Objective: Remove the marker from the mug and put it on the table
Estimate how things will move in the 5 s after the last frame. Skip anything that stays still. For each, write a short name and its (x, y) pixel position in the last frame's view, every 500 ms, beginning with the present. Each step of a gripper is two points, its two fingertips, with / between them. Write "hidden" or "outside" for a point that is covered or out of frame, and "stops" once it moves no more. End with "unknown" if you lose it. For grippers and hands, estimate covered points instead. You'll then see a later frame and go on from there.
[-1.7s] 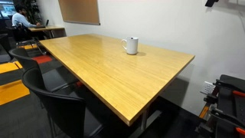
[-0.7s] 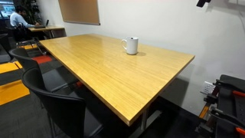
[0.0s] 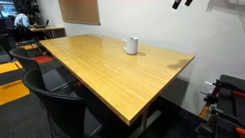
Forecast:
gripper: (185, 5)/(174, 8) (175, 4)/(162, 6) (163, 6)/(151, 9) (157, 12)/(145, 14) (155, 15)/(144, 17) (153, 17)/(141, 19) (147, 21)/(136, 22) (143, 25)/(133, 27) (141, 28)/(132, 28) (139, 31)/(131, 31) (138, 33)/(131, 33)

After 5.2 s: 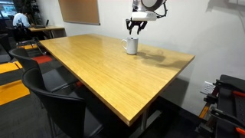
white marker with black cap: (132, 45) (132, 45) (132, 45) (132, 45) (132, 45) (132, 45) (132, 45) (132, 44) (133, 41) (135, 35) (133, 24)
gripper: (137, 34)/(130, 34) (136, 35)/(130, 35) (136, 37)/(129, 37) (136, 38)/(130, 38) (135, 39)/(129, 39) (135, 39)/(129, 40) (133, 40)/(130, 40) (133, 39)/(130, 39) (133, 35)/(131, 35) (135, 28)/(133, 28) (134, 16)/(132, 16)

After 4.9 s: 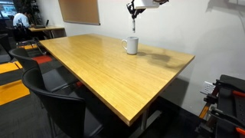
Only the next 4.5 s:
white marker with black cap: (134, 25) (129, 24) (123, 30) (124, 35) (129, 37) (133, 41) (125, 57) (124, 59) stops
gripper: (135, 17)/(132, 17) (130, 16)/(128, 15) (125, 21)/(122, 21) (122, 27)/(119, 26) (130, 30)/(128, 29) (133, 31)/(131, 31) (135, 32)/(129, 30) (139, 30)/(129, 28) (141, 24)/(131, 25) (142, 23)/(132, 23)

